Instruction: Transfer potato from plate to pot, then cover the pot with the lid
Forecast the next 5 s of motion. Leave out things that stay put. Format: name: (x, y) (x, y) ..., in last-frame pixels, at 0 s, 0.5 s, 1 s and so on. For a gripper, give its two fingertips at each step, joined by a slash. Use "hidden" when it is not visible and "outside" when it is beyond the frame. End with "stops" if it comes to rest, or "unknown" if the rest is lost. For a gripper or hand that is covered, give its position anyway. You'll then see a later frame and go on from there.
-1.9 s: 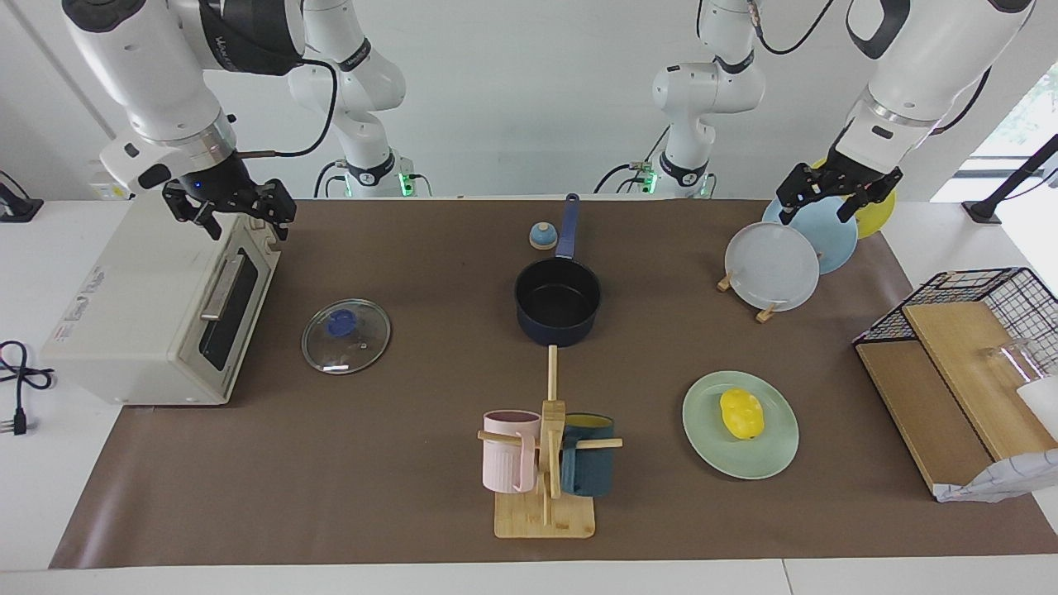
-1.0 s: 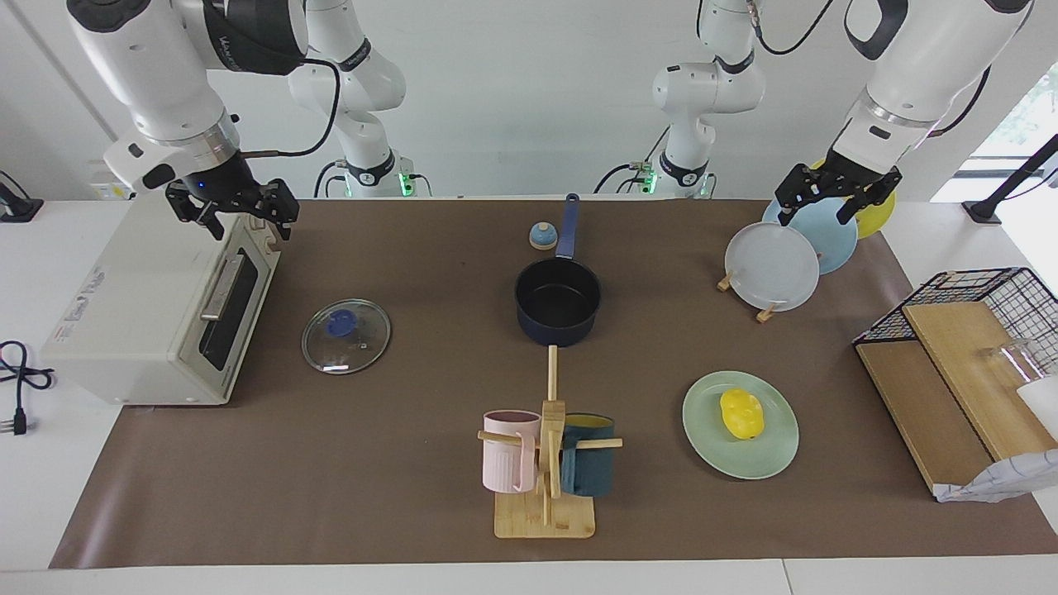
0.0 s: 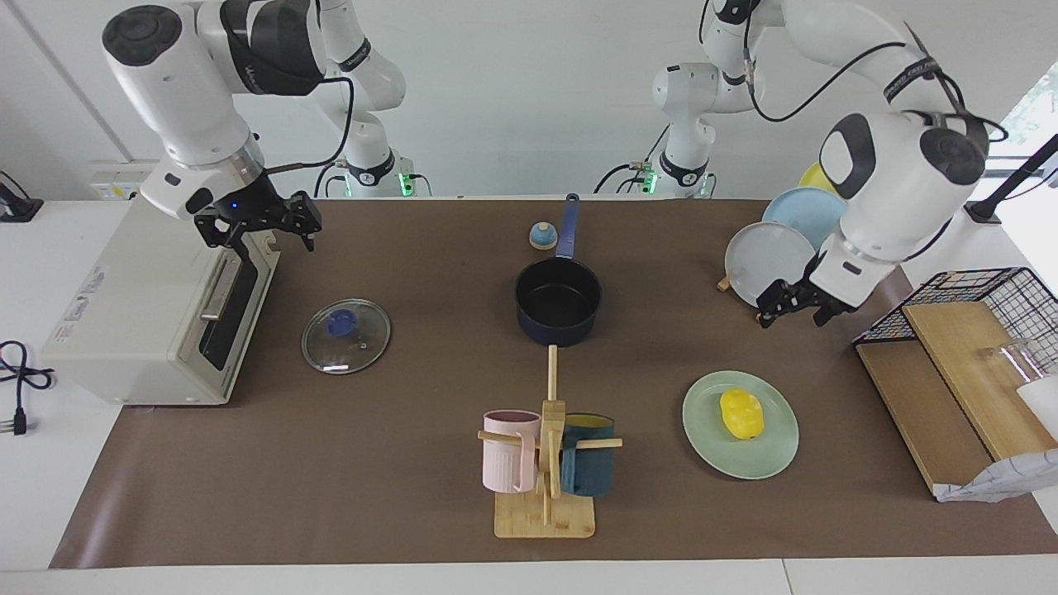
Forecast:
yellow potato: (742, 413) (742, 413) (742, 413) (743, 415) (712, 363) (681, 311) (622, 284) (570, 289) (561, 303) stops
glass lid with blue knob: (346, 336) (346, 336) (346, 336) (346, 335) (349, 330) (352, 324) (353, 312) (359, 288) (365, 281) stops
robot's left gripper: (766, 334)/(816, 331) (738, 405)/(785, 403) (731, 414)/(780, 413) (728, 416)/(774, 414) (734, 417)/(766, 415) (725, 352)/(759, 348) (580, 282)/(611, 281) (553, 296)/(582, 296) (544, 308)/(572, 308) (543, 309)/(571, 309) (548, 307)/(590, 308)
robot's right gripper: (258, 268)/(316, 258) (305, 326)/(354, 309) (320, 330)/(364, 315) (324, 332)/(364, 319) (326, 332)/(357, 322) (329, 325)/(360, 315) (331, 302)/(366, 290) (340, 275)/(376, 264) stops

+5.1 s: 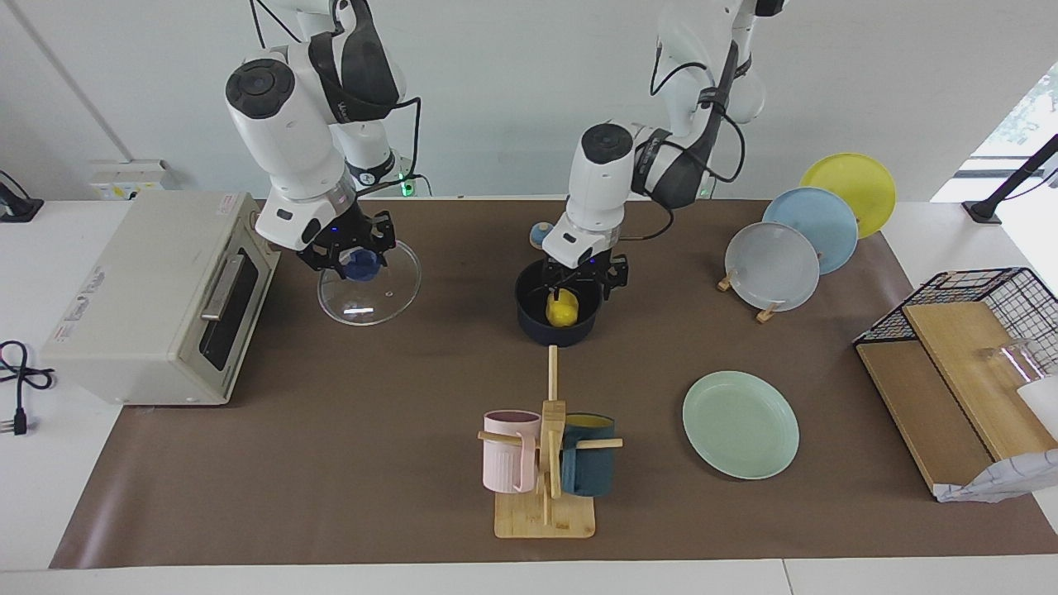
glass lid with blue knob: (369, 281) (410, 274) (533, 270) (564, 283) (564, 285) stops
robot's left gripper: (551, 302)/(596, 302) (639, 264)/(689, 260) (778, 235)/(831, 235) (788, 226)/(842, 229) (782, 212)/(840, 214) (786, 228)/(843, 229) (792, 227)/(849, 226) (789, 223)/(845, 222) stops
robot's right gripper: (344, 275)/(381, 264) (428, 256)/(464, 249) (528, 262)/(562, 259) (550, 270)/(582, 267) (548, 279)/(579, 276) (548, 281)/(579, 278) (545, 282)/(576, 279) (532, 285)/(577, 281) (488, 272)/(540, 271) (320, 259)/(382, 253) (273, 241)/(334, 238)

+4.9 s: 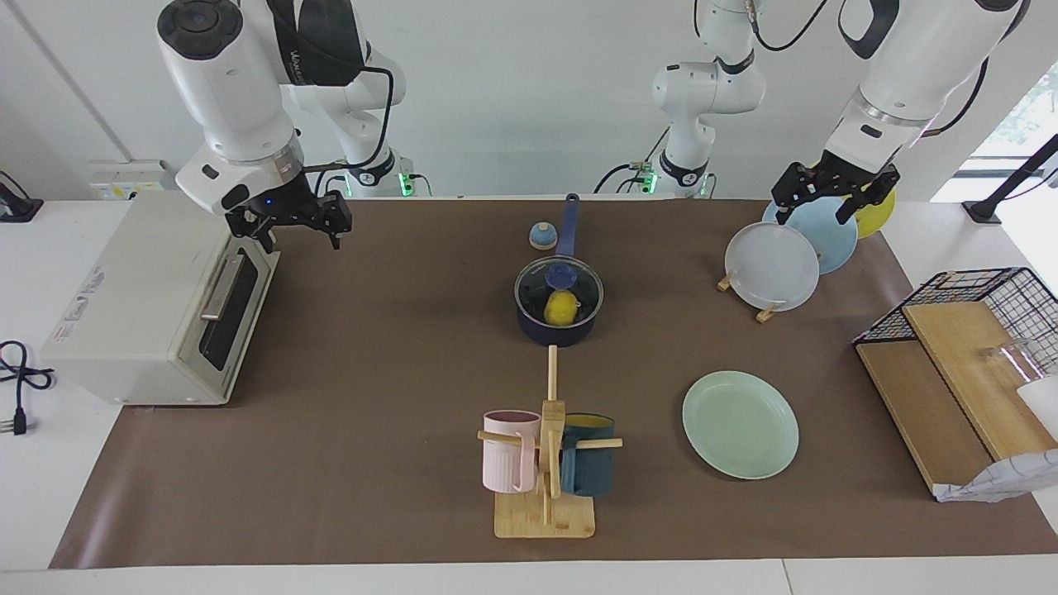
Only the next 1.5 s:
robot's right gripper: (272, 247)/(334, 244) (245, 232)/(306, 233) (238, 234)/(299, 236) (222, 234)/(283, 237)

